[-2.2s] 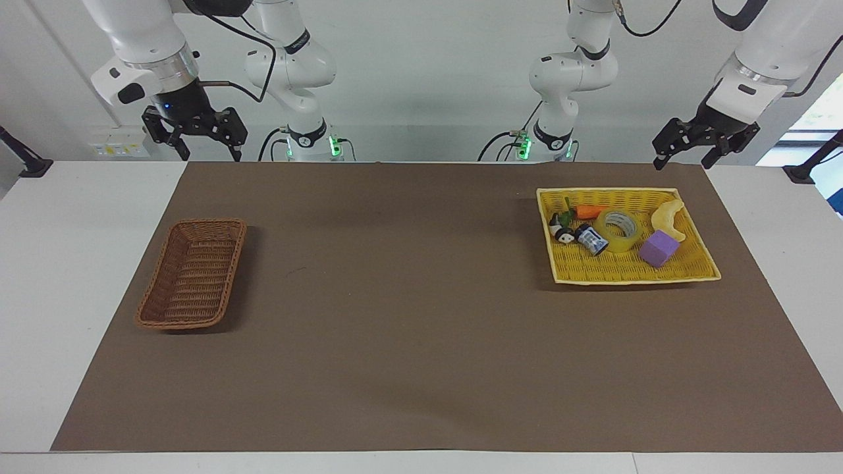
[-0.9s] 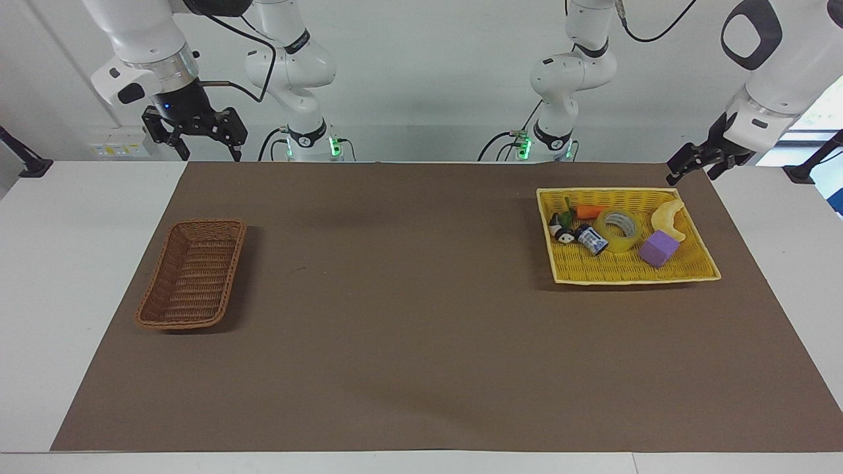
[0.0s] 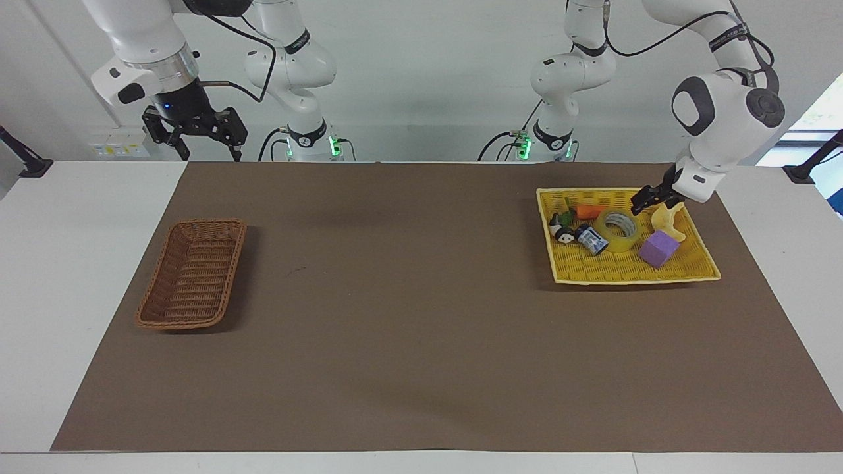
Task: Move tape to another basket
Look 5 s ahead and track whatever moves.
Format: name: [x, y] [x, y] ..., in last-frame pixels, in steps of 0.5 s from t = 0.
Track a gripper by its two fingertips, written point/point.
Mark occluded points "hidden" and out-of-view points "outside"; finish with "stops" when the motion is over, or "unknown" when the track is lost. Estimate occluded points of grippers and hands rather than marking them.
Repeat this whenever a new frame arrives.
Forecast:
yellow tape roll: [616, 230] [616, 230] [613, 224] [628, 217] [642, 211] [579, 228] [502, 212] [441, 199] [406, 192] [397, 185] [397, 180]
robot's left gripper: [635, 214]/[667, 207] [618, 224]/[640, 219] [621, 225]/[628, 224] [640, 216]/[648, 215] [655, 212]/[663, 210] [589, 226]/[597, 224] [501, 212]/[510, 212] [452, 206]/[460, 207] [411, 194]/[419, 197] [407, 193]/[415, 196] [408, 188]/[416, 192]
robot's right gripper: [189, 157]/[236, 158] [189, 157]/[236, 158] [189, 157]/[236, 158] [189, 157]/[236, 158] [189, 157]/[236, 158] [189, 157]/[236, 158] [189, 157]/[236, 158] [189, 157]/[236, 158] [189, 157]/[236, 158] [188, 157]/[236, 158] [223, 169]/[270, 164]

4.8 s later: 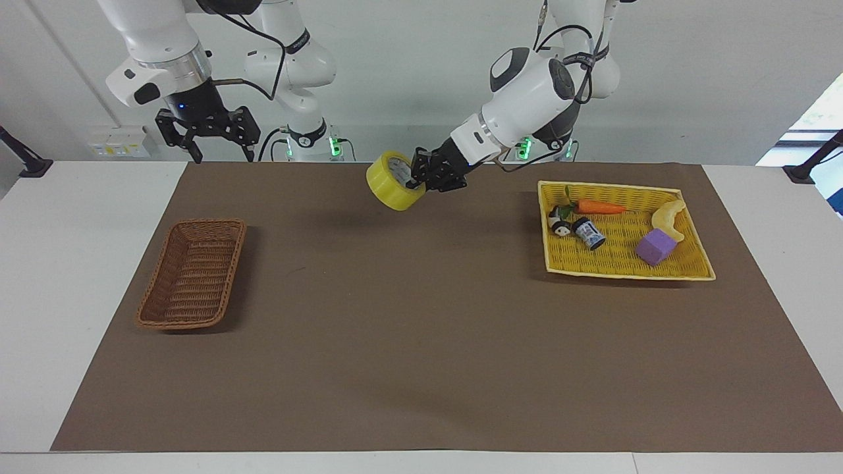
yellow tape roll: [396, 180] [398, 179] [398, 179] [398, 179] [397, 178] [390, 180] [388, 174] [369, 175] [308, 203] [242, 239] [211, 252]
robot's left gripper: [407, 189]/[415, 193] [408, 188]/[416, 192] [408, 188]/[416, 192] [408, 188]/[416, 192] [407, 186]/[415, 190] [403, 179]/[415, 186] [416, 153]/[446, 171] [491, 184]/[525, 190] [569, 202]/[606, 199] [637, 187]/[681, 183] [649, 167]/[695, 164]
robot's right gripper: [202, 160]/[250, 158] [299, 187]/[340, 178] [337, 189]/[373, 175] [358, 185]/[392, 171] [365, 181]/[396, 167] [373, 177]/[392, 169] [377, 180]/[379, 179] [362, 180]/[363, 180] [296, 210]/[297, 210] [226, 249]/[227, 248] [204, 260]/[205, 260]

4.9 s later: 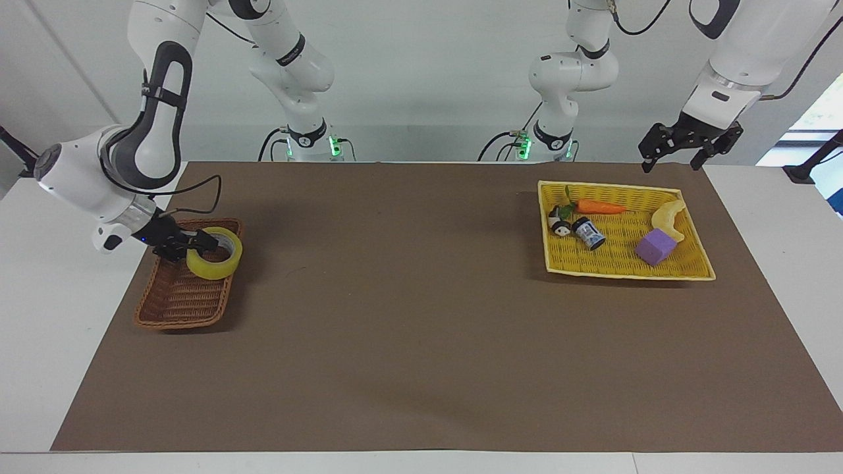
yellow tape roll: [213, 253] [200, 249] [191, 256] [193, 265] [188, 274] stops
robot's right gripper: [206, 260]/[207, 260] [194, 256]/[194, 256] [184, 262]/[185, 262] [179, 271]/[190, 267] [149, 287]/[187, 280] [171, 268]/[213, 270] [209, 209]/[252, 215] [193, 135]/[237, 140] [189, 132]/[235, 134] [190, 132]/[236, 135] [177, 139]/[222, 142]

